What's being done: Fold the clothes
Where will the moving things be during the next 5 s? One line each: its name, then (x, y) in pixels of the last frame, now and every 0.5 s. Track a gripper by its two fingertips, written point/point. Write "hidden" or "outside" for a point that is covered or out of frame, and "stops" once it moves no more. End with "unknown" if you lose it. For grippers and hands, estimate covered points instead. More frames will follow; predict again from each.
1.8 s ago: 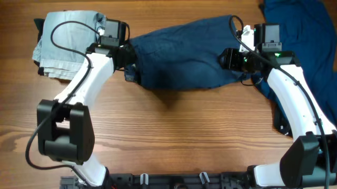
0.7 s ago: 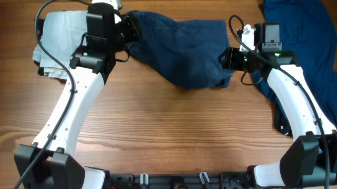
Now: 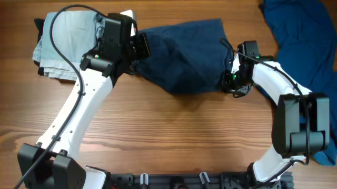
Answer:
navy blue shorts: (184, 56) (185, 56) (185, 56) (189, 54) (189, 72) (205, 53) (219, 66) (204, 77) (189, 70) (186, 72) (186, 72)
robot's left gripper: (145, 42)/(145, 42) (144, 45)/(144, 45) (142, 45)/(142, 45) (142, 44)/(142, 44) (114, 56)/(114, 56) (129, 1)/(129, 1) (131, 29)/(131, 29) (131, 22)/(131, 22) (114, 22)/(139, 18) (104, 73)/(133, 70) (107, 94)/(132, 91)
robot's right gripper: (218, 87)/(228, 91) (225, 58)/(236, 62) (217, 61)/(224, 63) (235, 47)/(235, 47) (270, 66)/(270, 66) (279, 19)/(280, 19) outside (282, 17)/(283, 17) (234, 14)/(255, 18) (254, 46)/(277, 57) (228, 117)/(246, 130)

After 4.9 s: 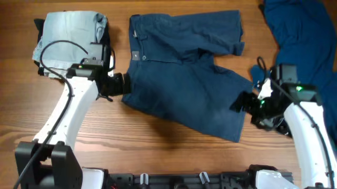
navy blue shorts: (186, 72) (186, 72) (186, 72) (186, 72) (178, 75) (174, 74) (174, 70) (173, 64) (172, 59) (179, 60) (171, 62)
robot's left gripper: (105, 92)/(130, 88) (119, 100)/(137, 100) (130, 98)/(130, 98) (130, 98)/(130, 98) (123, 92)/(124, 92) (114, 98)/(114, 98) (112, 51)/(112, 51) (101, 50)/(122, 43) (104, 73)/(125, 66) (105, 75)/(127, 68) (107, 75)/(128, 68)
robot's right gripper: (231, 110)/(250, 122) (224, 127)/(242, 140) (225, 134)/(242, 147) (223, 132)/(234, 141) (229, 114)/(229, 115) (236, 90)/(236, 90) (227, 34)/(227, 34) (212, 33)/(231, 38) (214, 52)/(233, 58) (217, 66)/(218, 66) (248, 56)/(248, 57)

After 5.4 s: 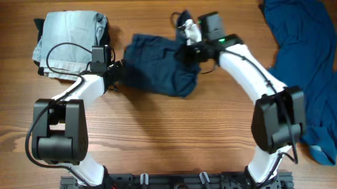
navy blue shorts: (162, 63) (156, 64) (168, 64) (185, 66) (185, 67) (173, 68) (143, 64) (141, 68) (138, 69) stops
robot's left gripper: (107, 75)/(128, 68) (121, 70)/(121, 70) (115, 58)/(136, 52) (144, 60)/(154, 59) (153, 68)/(153, 68) (155, 69)/(155, 69) (120, 53)/(120, 53) (112, 64)/(133, 58) (99, 58)/(124, 52) (132, 64)/(135, 64) (136, 72)/(136, 72)
robot's right gripper: (175, 56)/(175, 56) (168, 53)/(168, 53) (198, 50)/(198, 50) (233, 49)/(233, 49) (181, 48)/(181, 48) (152, 58)/(170, 52) (167, 55)/(187, 52) (160, 58)/(179, 56) (145, 58)/(160, 58) (158, 46)/(161, 47) (138, 41)/(138, 41)

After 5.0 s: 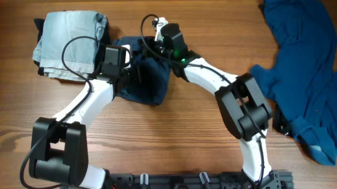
navy blue shorts: (137, 70) (139, 68) (136, 69) (134, 71) (133, 73) (143, 71) (160, 67) (170, 67) (167, 57) (132, 27) (83, 9)
robot's left gripper: (136, 72)/(136, 72) (132, 69)/(140, 69) (76, 57)/(97, 48) (76, 58)/(96, 48) (77, 60)/(97, 50) (84, 66)/(104, 57) (120, 70)/(139, 66) (140, 65)/(153, 65) (157, 61)/(157, 61) (119, 16)/(119, 16) outside
robot's right gripper: (138, 41)/(138, 41) (169, 26)/(186, 30) (138, 65)/(148, 64) (127, 75)/(129, 74) (148, 69)/(149, 69) (157, 81)/(157, 81) (171, 72)/(187, 66) (188, 41)/(211, 37) (191, 43)/(215, 42) (205, 53)/(228, 57) (205, 53)/(228, 57)

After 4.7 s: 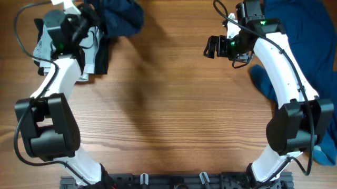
navy blue shorts: (118, 14) (59, 6) (59, 25) (60, 34) (61, 33) (59, 33) (57, 34) (57, 35) (57, 35) stops
robot's left gripper: outside outside (55, 41)/(55, 39) (52, 72)/(61, 48) (47, 32)/(60, 12) (55, 23)/(55, 23) (58, 48)/(58, 48) (73, 65)/(79, 57) (58, 20)/(78, 12) (68, 38)/(86, 32) (62, 40)/(86, 33)
robot's right gripper: (205, 53)/(228, 57) (205, 53)/(228, 57) (204, 52)/(227, 55) (203, 52)/(225, 55) (203, 52)/(225, 56) (203, 52)/(225, 55) (203, 51)/(225, 54) (203, 51)/(225, 54) (203, 51)/(225, 54) (203, 52)/(225, 55) (203, 47)/(225, 50)

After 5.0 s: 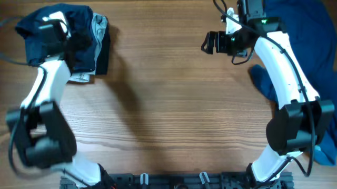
robot's left gripper: (62, 40)/(86, 33) (55, 63)/(83, 52) (86, 65)/(116, 66) (86, 65)/(116, 66) (83, 70)/(113, 71) (90, 87)/(119, 91) (94, 99)/(121, 101) stops
robot's right gripper: (203, 47)/(225, 50) (243, 17)/(280, 13) (255, 28)/(296, 19) (236, 27)/(268, 15) (236, 26)/(268, 11) (236, 26)/(268, 11) (236, 26)/(268, 11) (236, 26)/(268, 11) (241, 33)/(270, 7) (228, 77)/(261, 60) (228, 102)/(256, 93)

